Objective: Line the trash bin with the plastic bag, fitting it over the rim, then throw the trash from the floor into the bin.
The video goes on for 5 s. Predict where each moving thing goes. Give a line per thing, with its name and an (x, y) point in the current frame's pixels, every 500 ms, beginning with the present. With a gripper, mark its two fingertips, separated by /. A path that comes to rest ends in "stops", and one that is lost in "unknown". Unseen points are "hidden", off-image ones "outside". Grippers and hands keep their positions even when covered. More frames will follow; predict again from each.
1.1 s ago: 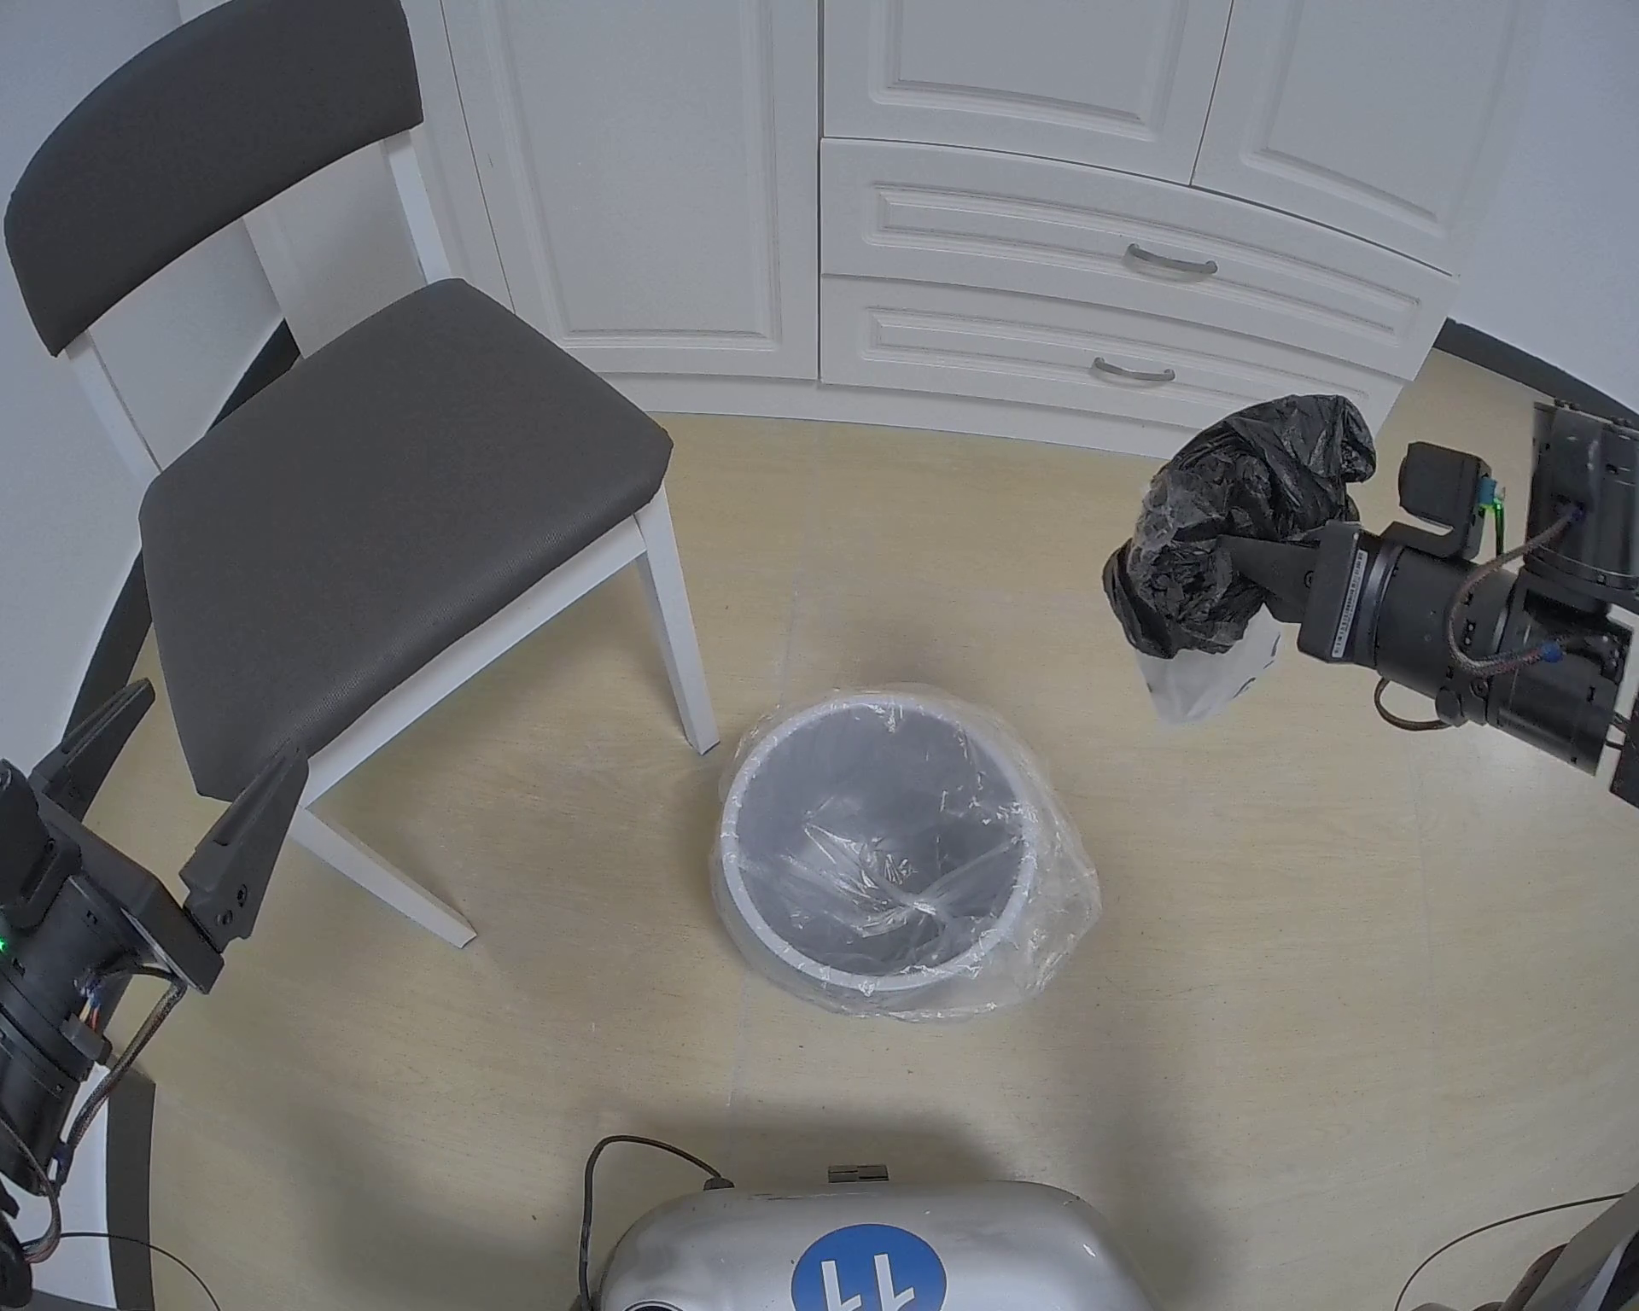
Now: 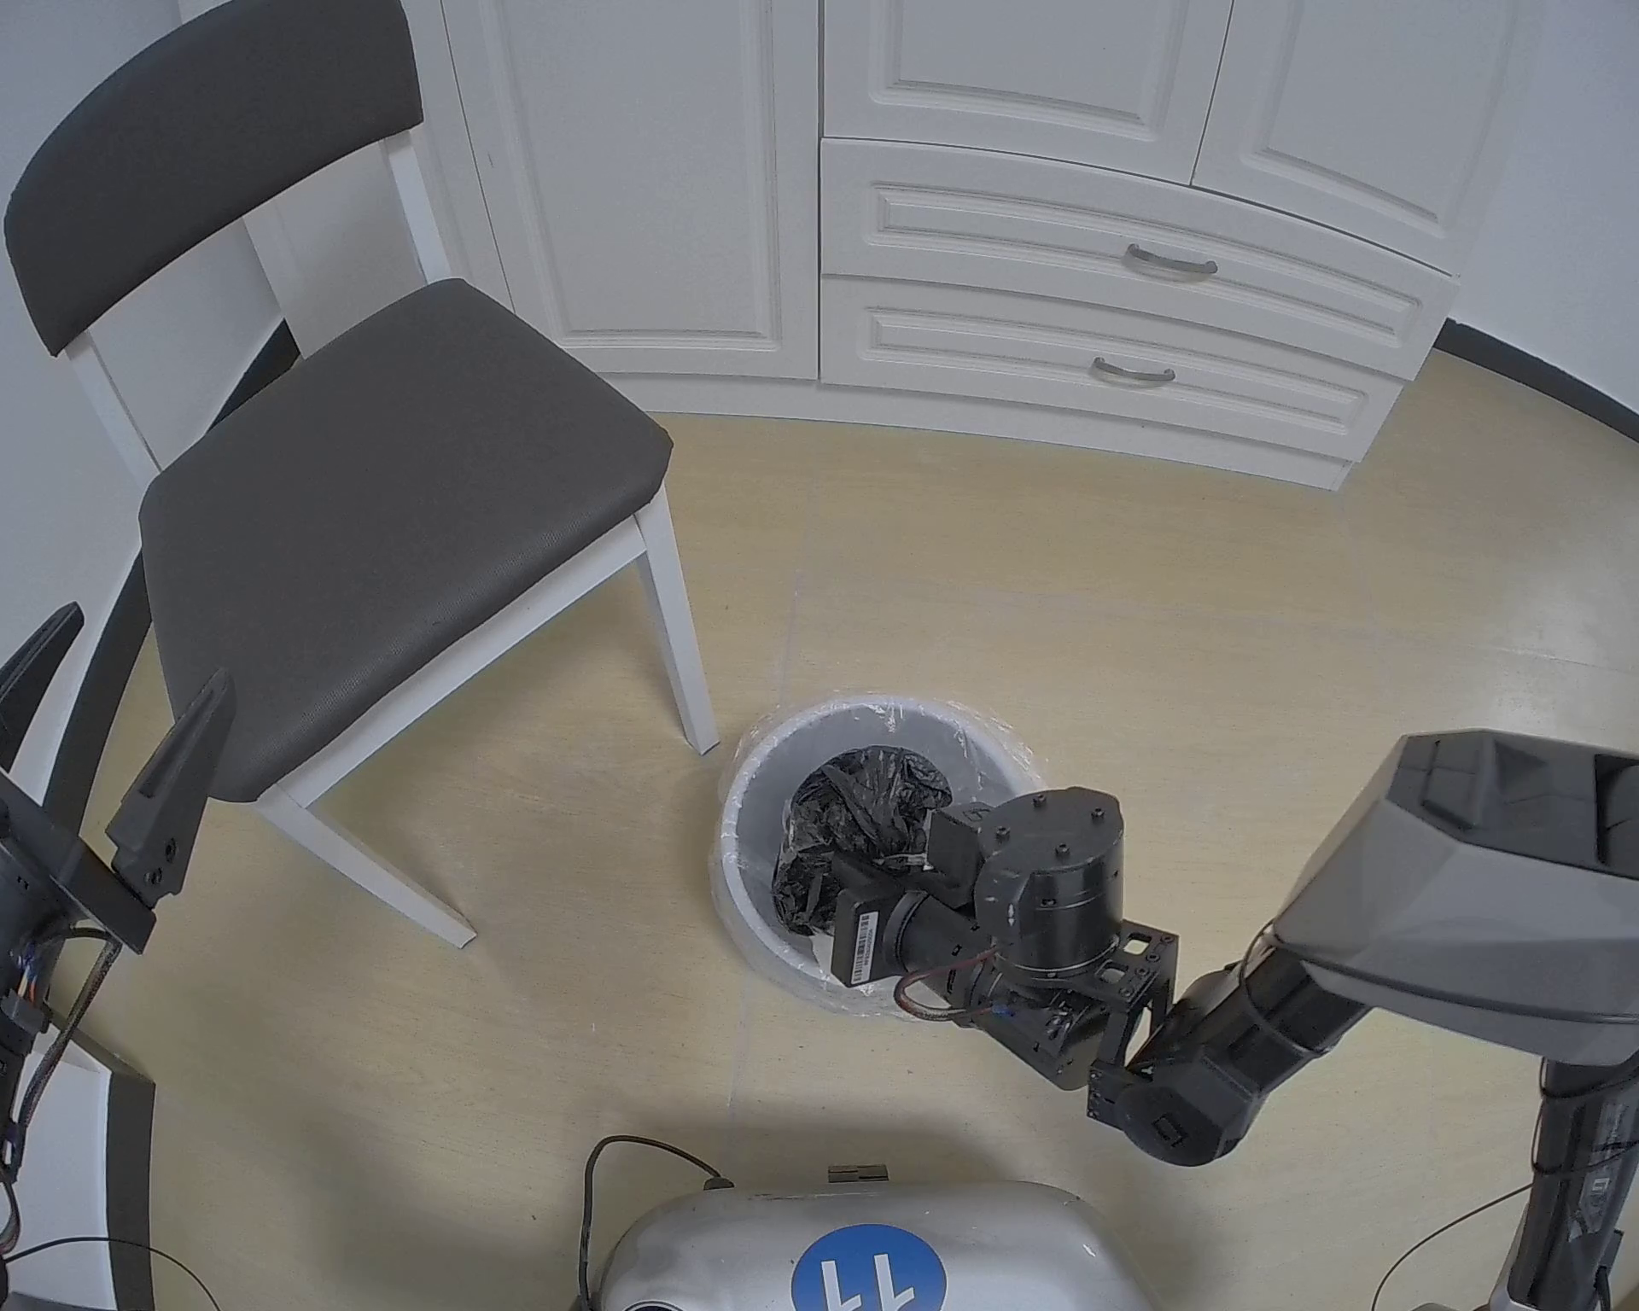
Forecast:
crumpled black plastic bag: (860, 835) (848, 822) (858, 835) (876, 832) (891, 840) (858, 781) stops
white printed plastic wrapper: (850, 901) (837, 886) (850, 891) (868, 886) (881, 886) (886, 866) stops
robot's left gripper: (77, 620)/(222, 682) (78, 624)/(222, 687) (78, 625)/(222, 689) (76, 623)/(220, 686) (74, 621)/(218, 682) (73, 620)/(217, 681) (70, 619)/(214, 680) (76, 643)/(222, 708) outside/(104, 738) outside outside
robot's right gripper: (842, 858)/(853, 856) (829, 837)/(839, 836) (843, 848)/(852, 847) (861, 847)/(870, 846) (876, 854)/(888, 852) (824, 863)/(938, 848) (845, 877)/(967, 836) (1072, 782)/(1205, 718) (1418, 672)/(1531, 664) (1581, 711)/outside outside

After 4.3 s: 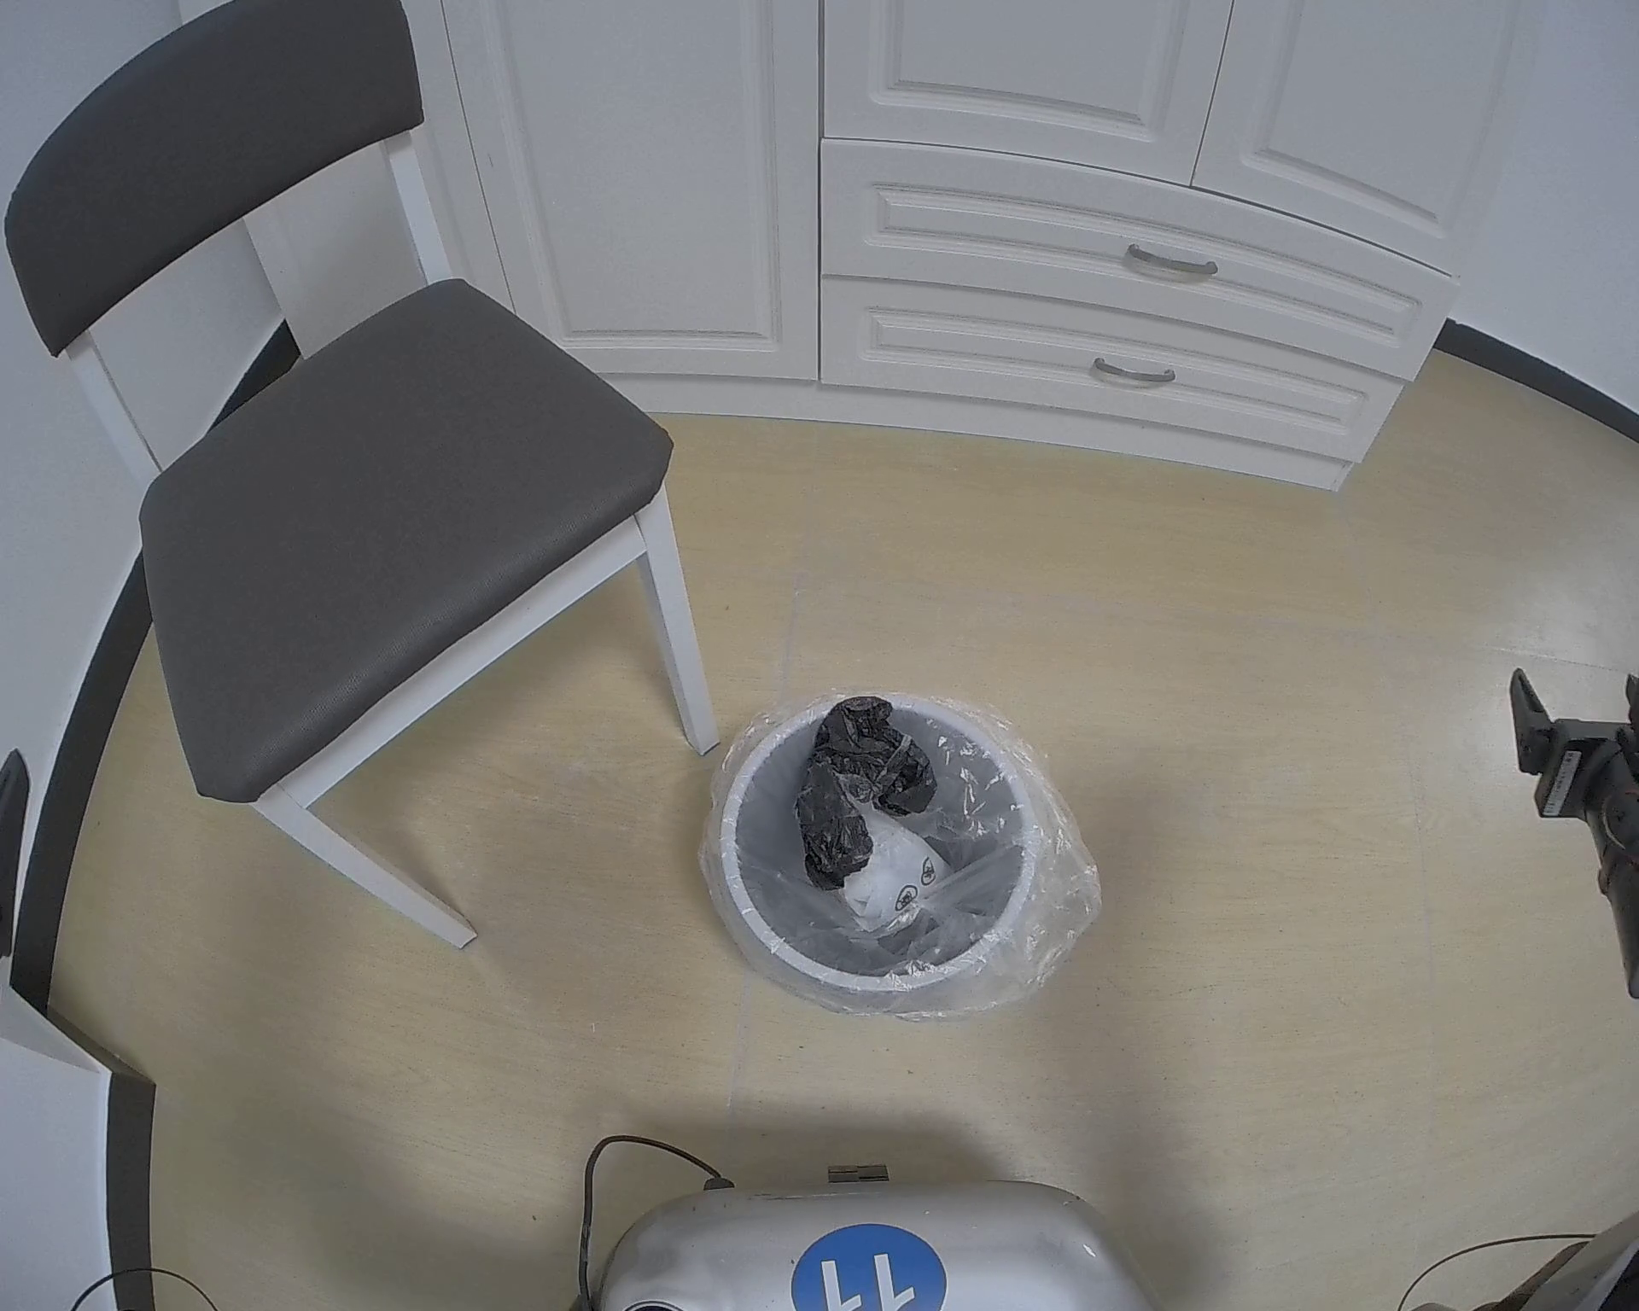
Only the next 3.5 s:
robot's left gripper: outside/(18, 760) outside outside outside/(8, 1039) (78, 1103)/(197, 1166) stops
robot's right gripper: (1523, 678)/(1630, 685) outside outside outside (1597, 1048)/outside (1560, 1080)/outside (1548, 1092)/(1630, 1045) (1528, 1114)/(1614, 1057)

